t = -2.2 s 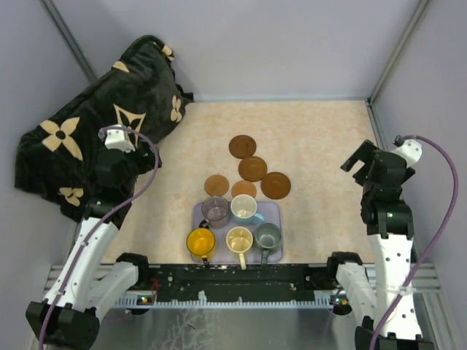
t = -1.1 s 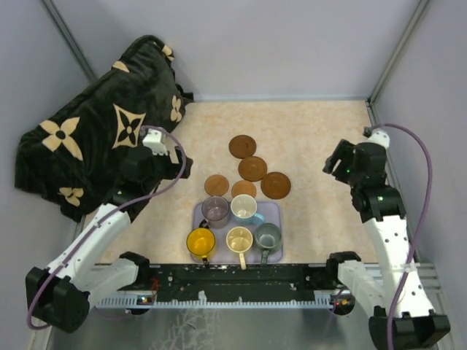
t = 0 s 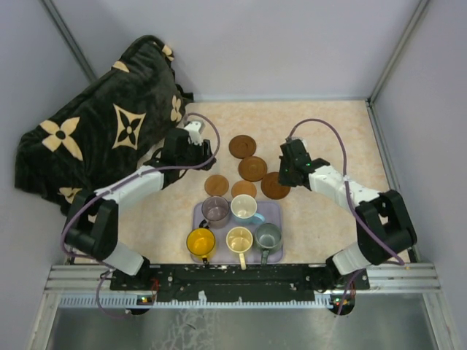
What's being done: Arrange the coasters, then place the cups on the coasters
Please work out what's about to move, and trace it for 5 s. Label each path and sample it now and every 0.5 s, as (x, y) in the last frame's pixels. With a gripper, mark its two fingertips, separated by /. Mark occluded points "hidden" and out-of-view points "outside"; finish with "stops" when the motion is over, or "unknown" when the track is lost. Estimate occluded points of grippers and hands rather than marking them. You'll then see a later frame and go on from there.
dark brown wooden coaster: (242, 147) (242, 147) (242, 147) (242, 147) (237, 148) (220, 151) (210, 157) (214, 162) (215, 163) (211, 159) (207, 150)
dark brown wooden coaster: (252, 168) (252, 168) (252, 168) (252, 168) (252, 168) (252, 168) (252, 168) (249, 168) (243, 167) (240, 167) (239, 168)
dark brown wooden coaster: (276, 185) (276, 185) (276, 185) (276, 185) (276, 186) (282, 178) (286, 170) (279, 170) (272, 168) (267, 161) (264, 154)
robot's left gripper: (204, 158)/(216, 160) (227, 138)/(227, 138) (235, 134)/(238, 135) (238, 145)/(242, 146) (237, 145)/(240, 146) (210, 150)/(214, 151) (206, 158)/(209, 159) (215, 166)/(218, 167) (216, 165)/(220, 166) (210, 159)/(213, 158) (203, 147)/(206, 147)
robot's right gripper: (281, 182)/(281, 182) (274, 187)/(274, 187) (274, 188)/(274, 188) (274, 188)/(274, 188) (276, 188)/(277, 188) (287, 176)/(288, 176) (288, 167)/(288, 167) (274, 171)/(275, 171) (268, 167)/(268, 167) (262, 159)/(263, 159) (264, 151)/(264, 151)

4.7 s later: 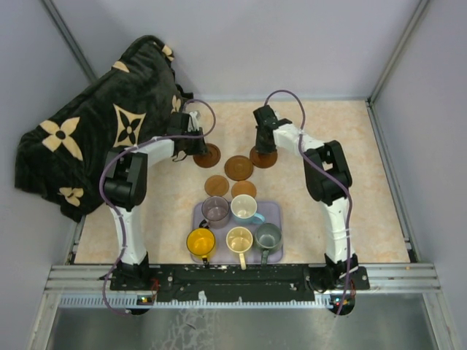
dark brown wooden coaster: (207, 155) (203, 150) (196, 151) (191, 153) (188, 155) hidden (188, 155) (188, 155) (188, 155) (188, 155) hidden
dark brown wooden coaster: (239, 168) (239, 168) (239, 168) (239, 168) (239, 168) (239, 168) (236, 167) (220, 156) stops
dark brown wooden coaster: (263, 156) (264, 153) (267, 153) (271, 156) stops
robot's left gripper: (204, 152)/(207, 152) (201, 146)/(205, 146) (189, 153)/(193, 153) (185, 152)/(195, 151) (208, 145)/(219, 147) (226, 160)/(236, 164) (223, 159)/(233, 163) (205, 152)/(216, 154) (202, 143)/(216, 145) (194, 162)/(208, 164) (196, 172)/(208, 174)
robot's right gripper: (262, 154)/(262, 154) (265, 150)/(266, 150) (271, 153)/(271, 153) (277, 159)/(278, 159) (274, 140)/(281, 141) (285, 140)/(307, 144) (287, 143)/(306, 148) (269, 174)/(278, 174) (254, 188)/(259, 188) (241, 196)/(246, 196) (247, 189)/(251, 188)

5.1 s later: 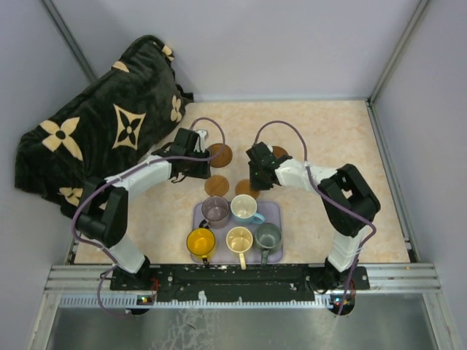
dark brown wooden coaster: (274, 158) (274, 158) (274, 158) (274, 158) (274, 158) (274, 158) (274, 158) (272, 158) (269, 158) (260, 158) (260, 158)
light brown wooden coaster: (247, 190) (286, 185) (294, 179) (303, 173) (307, 170) (307, 170) (307, 170) (302, 165) (295, 159) (285, 155) (285, 155)
robot's right gripper: (253, 189)/(257, 189) (291, 186)/(295, 186) (317, 174)/(320, 175) (313, 163)/(316, 164) (318, 148)/(321, 149) (305, 174)/(308, 174) (302, 168)/(304, 168) (297, 159)/(300, 159) (288, 153)/(290, 153) (277, 153)/(279, 153) (277, 152)/(279, 153)

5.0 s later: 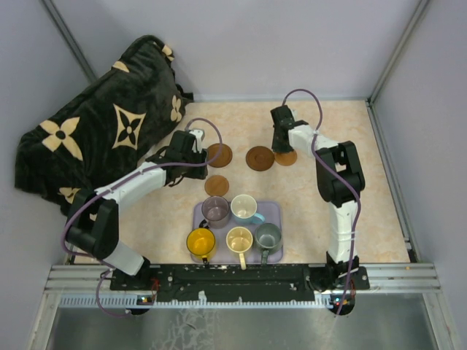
light brown wooden coaster: (217, 185) (217, 185) (217, 185) (217, 185) (217, 185) (217, 185) (217, 185) (217, 185) (225, 186) (234, 187) (234, 187)
robot's left gripper: (194, 171)/(207, 173) (195, 171)/(207, 173) (196, 172)/(209, 174) (196, 173)/(209, 175) (196, 174)/(209, 176) (196, 174)/(209, 176) (196, 179)/(208, 180) (195, 184)/(205, 185) (204, 184)/(210, 184) (224, 179)/(231, 181) (216, 177)/(230, 179)
robot's right gripper: (277, 152)/(279, 153) (275, 150)/(279, 150) (270, 176)/(274, 176) (266, 172)/(270, 172) (263, 169)/(267, 168) (257, 170)/(261, 170) (239, 172)/(243, 171) (232, 181)/(235, 180) (237, 168)/(240, 167) (246, 173)/(250, 172) (241, 180)/(244, 179)

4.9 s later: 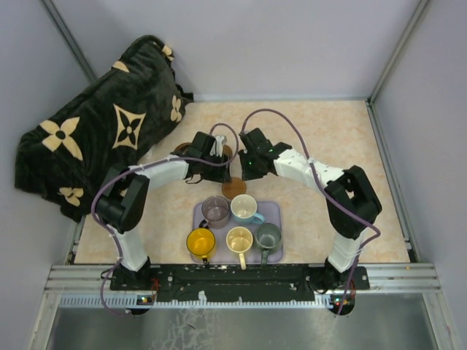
light brown wooden coaster: (234, 187) (234, 187) (236, 187) (245, 185) (248, 184) (248, 184) (248, 184) (248, 184) (261, 183) (293, 181) (313, 175)
robot's left gripper: (218, 178)/(231, 181) (188, 156)/(205, 158) (166, 155)/(185, 155) (168, 158)/(187, 158) (170, 160)/(188, 160) (171, 163)/(189, 162) stops
robot's right gripper: (243, 179)/(246, 178) (238, 186)/(241, 185) (242, 184)/(244, 184) (269, 178)/(271, 179) (292, 180)/(294, 180) (258, 178)/(268, 177) (251, 181)/(266, 178) (255, 183)/(269, 181) (273, 181)/(286, 183) (307, 181)/(320, 185) (326, 174)/(338, 177)

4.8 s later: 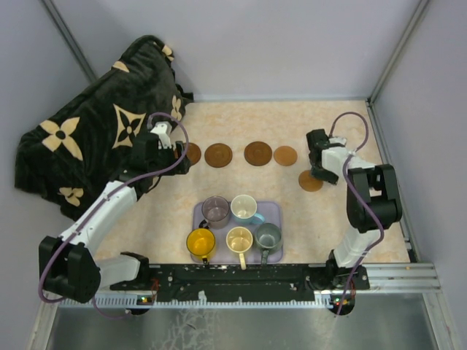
light brown wooden coaster: (311, 180) (316, 167) (320, 155) (316, 153) (315, 152) hidden hidden hidden hidden hidden (315, 152)
robot's right gripper: (322, 180)/(334, 183) (325, 164)/(336, 166) (320, 148)/(330, 150) (316, 146)/(326, 148) (321, 141)/(333, 144) (279, 144)/(290, 143) (265, 150)/(266, 150) (259, 152)/(259, 152) (258, 154)/(258, 154) (255, 154)/(255, 154) (251, 156)/(252, 156)

